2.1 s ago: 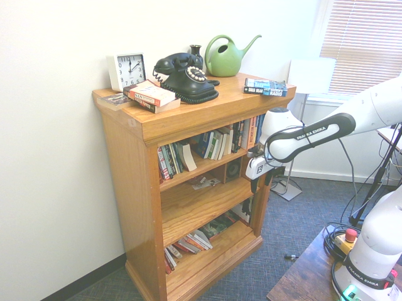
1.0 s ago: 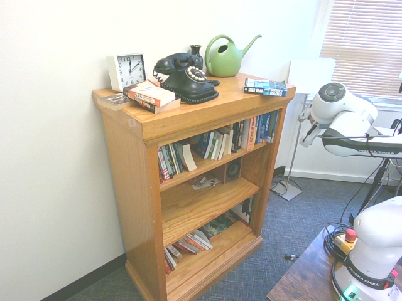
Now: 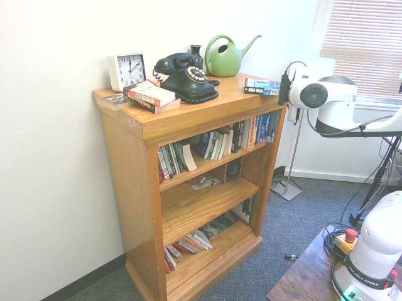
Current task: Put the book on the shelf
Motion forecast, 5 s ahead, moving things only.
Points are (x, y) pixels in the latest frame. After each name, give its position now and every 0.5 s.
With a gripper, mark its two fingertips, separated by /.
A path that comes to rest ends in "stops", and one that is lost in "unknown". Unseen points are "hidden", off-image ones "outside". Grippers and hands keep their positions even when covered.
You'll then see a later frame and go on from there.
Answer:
blue Greg Bear paperback book: (265, 87) (265, 87) (265, 87) (265, 87) (264, 86) (265, 85) (261, 104) (257, 124) (253, 143) (245, 152) (242, 159)
robot gripper: (285, 95)/(286, 113) (281, 88)/(280, 105) (279, 85)/(278, 102) (278, 83)/(277, 100) (278, 86)/(277, 93) (280, 83)/(279, 91) (276, 102)/(275, 109) (273, 121)/(271, 128) (269, 139)/(266, 146) (261, 148)/(258, 154) (257, 154)/(254, 160)

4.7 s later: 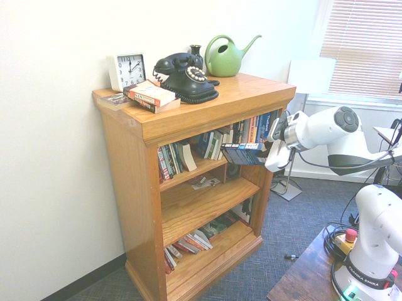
blue Greg Bear paperback book: (244, 154) (241, 162) (235, 164) (229, 166) (225, 163) (222, 155) (213, 155) (204, 155) (198, 155) (192, 155) (188, 152)
robot gripper: (259, 150)/(256, 156) (256, 157)/(252, 163) (249, 161)/(246, 166) (243, 164)/(239, 170) (239, 163)/(236, 168) (236, 155)/(233, 160) (226, 155)/(222, 160) (216, 154)/(213, 159) (209, 153)/(206, 158) (202, 154)/(199, 159) (195, 152)/(192, 157)

